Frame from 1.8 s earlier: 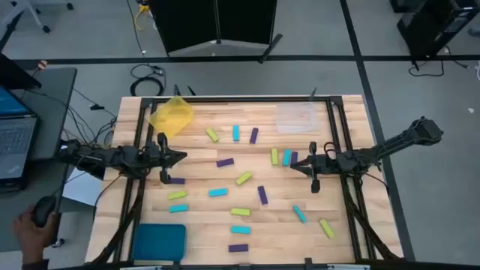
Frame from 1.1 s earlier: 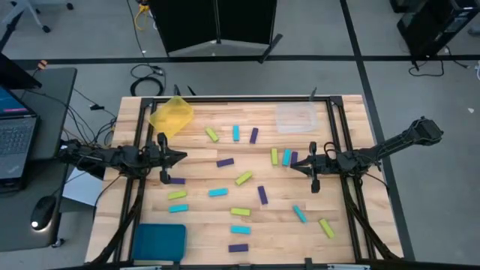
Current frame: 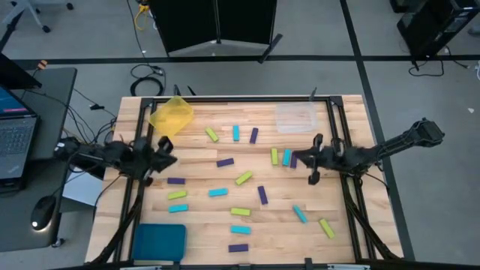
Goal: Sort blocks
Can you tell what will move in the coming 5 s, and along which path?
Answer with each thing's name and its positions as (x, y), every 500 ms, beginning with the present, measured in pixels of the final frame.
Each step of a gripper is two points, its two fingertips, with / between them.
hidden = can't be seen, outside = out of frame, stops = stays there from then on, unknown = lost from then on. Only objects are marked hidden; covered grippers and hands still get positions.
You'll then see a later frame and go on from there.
cyan block: (218, 192) (218, 192) (218, 192) hidden hidden hidden hidden (167, 237) (166, 243) stops
robot's left gripper: (177, 162)/(177, 163) (201, 183)/(200, 184) (224, 185)/(224, 189) (220, 184)/(221, 200) (218, 187)/(219, 201) (220, 190)/(220, 195) (212, 206)/(211, 212) (168, 236)/(168, 242) (163, 240)/(164, 250) (178, 211)/(179, 224) (185, 163)/(190, 173)
robot's right gripper: (293, 153)/(293, 151) (297, 139)/(297, 137) (284, 137)/(284, 135) (279, 140)/(279, 139) (278, 141)/(278, 139) (278, 141)/(278, 139) (278, 141)/(278, 140) (278, 141)/(278, 139) (277, 143)/(277, 141) (259, 166)/(259, 159) (244, 175)/(242, 165)

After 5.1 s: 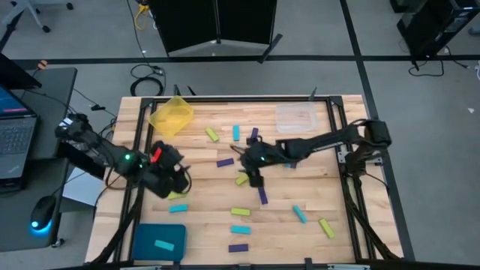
purple block: (225, 162) (225, 162) (225, 162) (225, 162) (225, 162) (225, 162) (225, 162) (225, 162) (225, 161) (239, 119) (277, 109)
robot's left gripper: (184, 155)/(190, 164) (171, 131)/(178, 140) (164, 126)/(171, 134) (157, 120)/(164, 128) (159, 123)/(165, 133) (160, 125)/(166, 135) (161, 124)/(167, 133) (161, 124)/(167, 133) (161, 124)/(167, 134) (177, 125)/(183, 135) (203, 127)/(206, 137)
robot's right gripper: (237, 170)/(237, 159) (213, 140)/(217, 131) (206, 138)/(210, 129) (207, 131)/(212, 123) (205, 123)/(211, 115) (219, 152)/(221, 141) (224, 168)/(224, 157) (227, 167)/(227, 160) (227, 163)/(226, 158) (241, 124)/(244, 119) (280, 114)/(284, 112)

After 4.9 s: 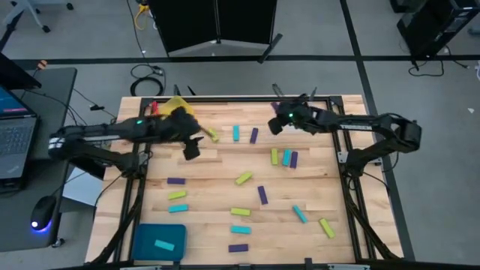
purple block: (277, 109) hidden hidden (283, 119) stops
lime green block: (212, 134) (212, 134) (212, 134) (212, 134) (213, 135) hidden hidden (175, 110) (176, 110) (177, 111) hidden
robot's left gripper: (200, 126)/(204, 137) (209, 124)/(210, 133) (211, 123)/(208, 135) (215, 129)/(210, 140) (212, 135)/(209, 141) (213, 120)/(212, 124) (178, 98)/(181, 101) (172, 103)/(182, 113) (183, 100)/(191, 110) (189, 98)/(195, 109) (193, 102)/(198, 114)
robot's right gripper: (276, 113)/(280, 111) (285, 112)/(293, 109) (280, 110)/(291, 106) (277, 108)/(287, 104) (274, 108)/(283, 103) (274, 104)/(284, 99) (275, 105)/(284, 100) (273, 117)/(281, 110) (268, 159)/(271, 150) (279, 208)/(282, 199) (292, 215)/(300, 205)

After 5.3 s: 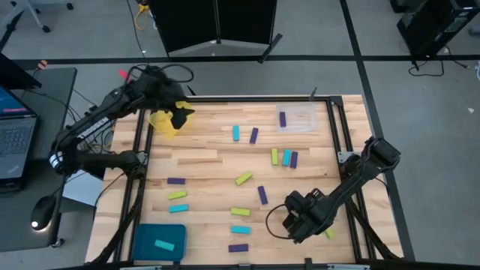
cyan block: hidden hidden hidden hidden (262, 206) (210, 197) (171, 217) (169, 230) stops
robot's left gripper: (188, 100)/(194, 112) (185, 98)/(191, 111) (185, 98)/(190, 111) (185, 99)/(190, 111) (182, 95)/(188, 108) (165, 95)/(171, 108) (164, 96)/(170, 109) (164, 97)/(170, 109) (164, 95)/(170, 107) stops
robot's right gripper: (294, 216)/(304, 204) (295, 218)/(306, 208) (295, 221)/(304, 213) (297, 218)/(300, 216) (255, 212)/(257, 209) (208, 202)/(209, 199) (167, 223)/(167, 219) (168, 235)/(168, 231) (168, 236)/(168, 232) stops

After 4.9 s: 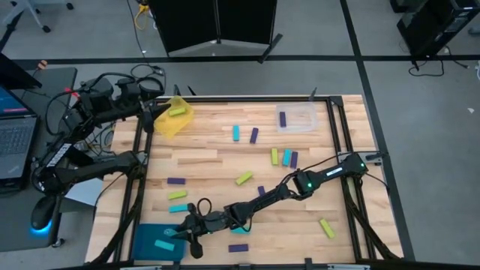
robot's left gripper: (164, 93)/(170, 105) (165, 97)/(171, 109) (171, 105)/(176, 117) (169, 106)/(175, 118) (169, 143)/(171, 153) (175, 158)/(174, 169) (180, 170)/(177, 183) (180, 170)/(177, 183) (180, 174)/(179, 186) (180, 176)/(180, 186) (182, 178)/(182, 183)
robot's right gripper: (170, 237)/(170, 233) (169, 240)/(168, 225) (168, 214)/(168, 208) (189, 193)/(189, 192) (256, 159)/(256, 159) (289, 142)/(289, 142) (295, 142)/(295, 142) stops

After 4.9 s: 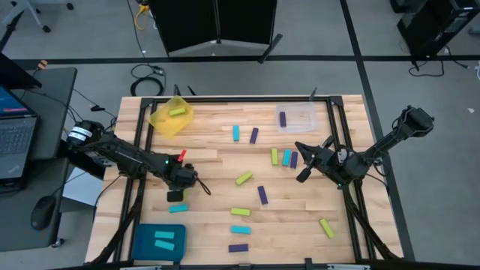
purple block: hidden hidden hidden (299, 111) hidden hidden (291, 119) stops
robot's left gripper: (182, 178)/(182, 183) (217, 158)/(218, 163) (274, 124)/(276, 128) (300, 108)/(303, 111) (297, 105)/(304, 113) (302, 103)/(303, 105) (260, 110)/(260, 110) (221, 116)/(221, 117) (208, 116)/(208, 117) (191, 112)/(191, 112) (186, 113)/(186, 113)
robot's right gripper: (295, 143)/(296, 143) (301, 138)/(301, 138) (313, 130)/(313, 129) (314, 133)/(314, 133) (315, 138)/(315, 138) (316, 143)/(316, 142) (314, 140)/(315, 140) (294, 144)/(294, 144) (251, 136)/(251, 136) (235, 128)/(236, 127) (226, 131)/(233, 126)

